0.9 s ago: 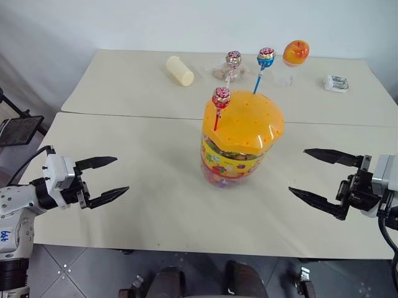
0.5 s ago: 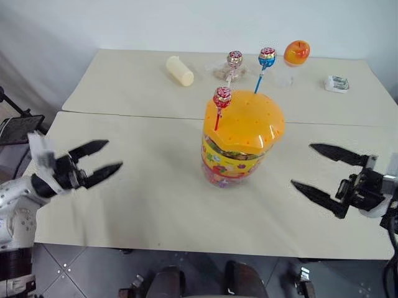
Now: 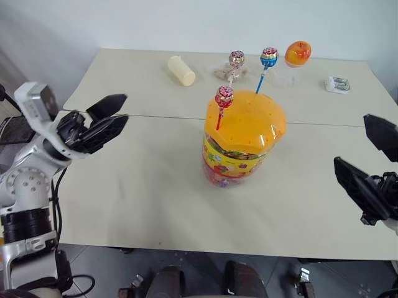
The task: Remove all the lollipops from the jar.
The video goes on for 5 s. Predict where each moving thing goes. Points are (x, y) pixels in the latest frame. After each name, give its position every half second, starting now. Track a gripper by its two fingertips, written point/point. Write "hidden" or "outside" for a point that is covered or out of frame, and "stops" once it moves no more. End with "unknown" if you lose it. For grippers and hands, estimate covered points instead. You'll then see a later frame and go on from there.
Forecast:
red lollipop: (220, 106) (220, 106) (182, 113) (144, 120) (97, 177) (81, 196) hidden (80, 196) stops
pale pink lollipop with white stick: (233, 66) (233, 66) (233, 66) (233, 66) (237, 66) (238, 66) (227, 63) (231, 63) (231, 53) (149, 70) (104, 190)
blue lollipop: (264, 66) (264, 66) (266, 66) (267, 66) (272, 66) (274, 66) (264, 63) (267, 62) (271, 63) (246, 61) (269, 63)
left gripper: (127, 95)/(129, 115) (213, 90)/(221, 126) (181, 103)/(186, 125) (149, 116)/(151, 124) (103, 175)/(105, 178) (82, 152)/(94, 162) (174, 77)/(184, 90) (221, 66)/(228, 75) (235, 63)/(238, 66) (154, 81)/(155, 83) (107, 192)/(109, 194)
right gripper: (364, 115)/(335, 158) (364, 156)/(336, 201) (328, 159)/(312, 209) (292, 162)/(288, 217) (269, 178)/(275, 227) (303, 142)/(298, 183) (344, 104)/(325, 142) (354, 101)/(331, 140) (354, 106)/(330, 145) (280, 133)/(279, 193) (257, 178)/(267, 226)

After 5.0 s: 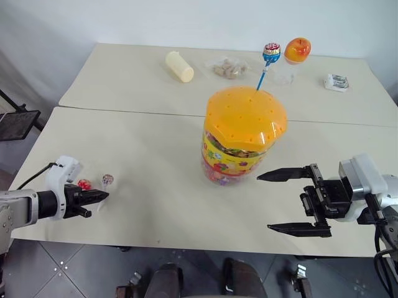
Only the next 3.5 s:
blue lollipop: (269, 63) (267, 63) (262, 61) (262, 61) (274, 74) (340, 151) (353, 189) (334, 186)
left gripper: (107, 192)/(109, 194) (102, 153)/(105, 163) (111, 111)/(114, 128) (157, 90)/(164, 114) (166, 91)/(171, 119) (177, 134)/(174, 165) (173, 151)/(171, 181) (149, 153)/(155, 178)
right gripper: (257, 178)/(267, 226) (286, 128)/(285, 165) (296, 77)/(284, 101) (258, 68)/(245, 83) (261, 86)/(259, 89) (334, 157)/(332, 160) (345, 186)/(341, 196) (310, 160)/(302, 189)

